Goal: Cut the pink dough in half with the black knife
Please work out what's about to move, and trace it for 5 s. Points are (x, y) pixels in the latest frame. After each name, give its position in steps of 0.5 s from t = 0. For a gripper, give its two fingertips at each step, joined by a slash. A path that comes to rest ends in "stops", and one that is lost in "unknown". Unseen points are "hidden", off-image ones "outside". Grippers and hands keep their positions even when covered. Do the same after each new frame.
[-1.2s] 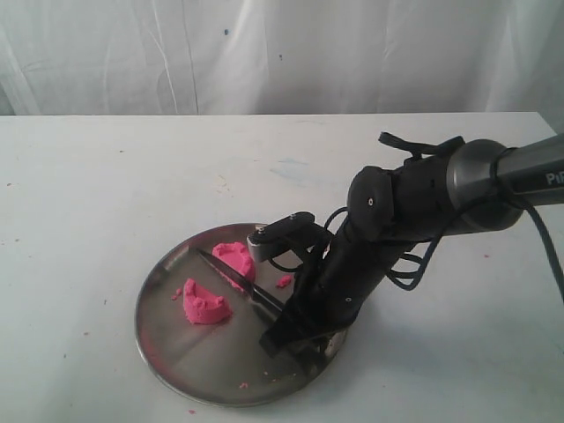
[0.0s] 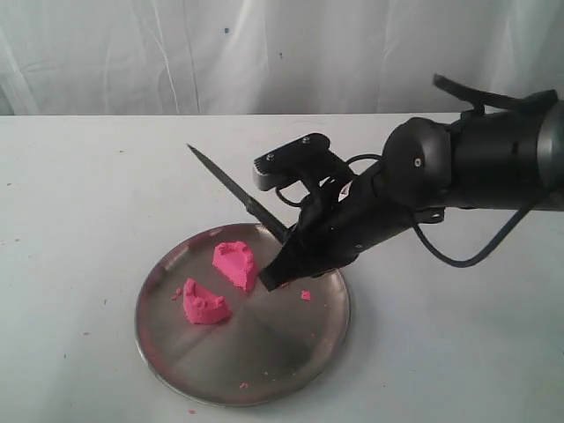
black knife: (253, 207) (303, 231) (298, 269) (297, 277) stops
pink dough half: (204, 304) (203, 309) (201, 316) stops
robot's right gripper: (285, 264)/(297, 256) (329, 312)/(340, 306) (317, 318)/(328, 312) (313, 322)/(332, 313) (302, 292)/(325, 281) (379, 229)/(392, 222) (474, 104)/(474, 104) outside outside outside outside

